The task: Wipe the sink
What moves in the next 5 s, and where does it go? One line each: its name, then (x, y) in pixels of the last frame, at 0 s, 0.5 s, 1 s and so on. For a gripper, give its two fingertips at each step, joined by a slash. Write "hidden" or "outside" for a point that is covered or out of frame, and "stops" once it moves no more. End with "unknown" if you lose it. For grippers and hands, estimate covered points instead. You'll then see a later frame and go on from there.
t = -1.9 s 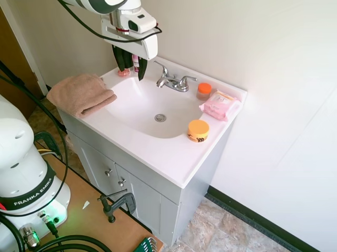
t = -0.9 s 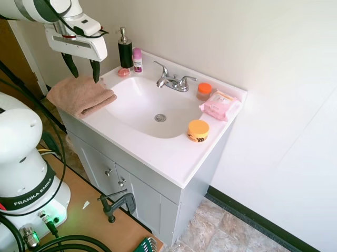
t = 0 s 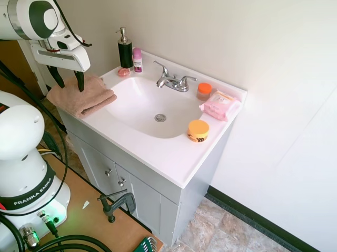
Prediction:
brown towel: (82, 94) (82, 95) (83, 97) (83, 97) (84, 97) (91, 98) (111, 104) (130, 111) (148, 115) (166, 118) (172, 117)
gripper: (82, 88)/(65, 84) (90, 88)/(74, 84) (94, 93)/(78, 88) (95, 93)/(79, 89) (92, 93)/(82, 91) (98, 91)/(94, 90) (119, 92)/(116, 90) (137, 107)/(134, 106) (156, 112)/(153, 111) (173, 111)/(169, 111) (177, 110)/(174, 110)

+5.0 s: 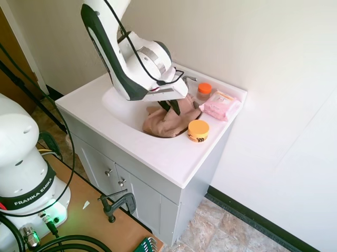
brown towel: (172, 117) (164, 116) (154, 114) (143, 111) (137, 113) (126, 108) (113, 98) (97, 93) (78, 90) (75, 92) (81, 97)
gripper: (177, 110)/(174, 110) (168, 109)/(164, 109) (148, 106)/(145, 106) (134, 102)/(131, 102) (126, 106)/(123, 106) (117, 99)/(114, 98) (107, 79)/(104, 78) (87, 74)/(83, 74) (65, 69)/(60, 68) (70, 73)/(66, 72) (78, 80)/(74, 80)

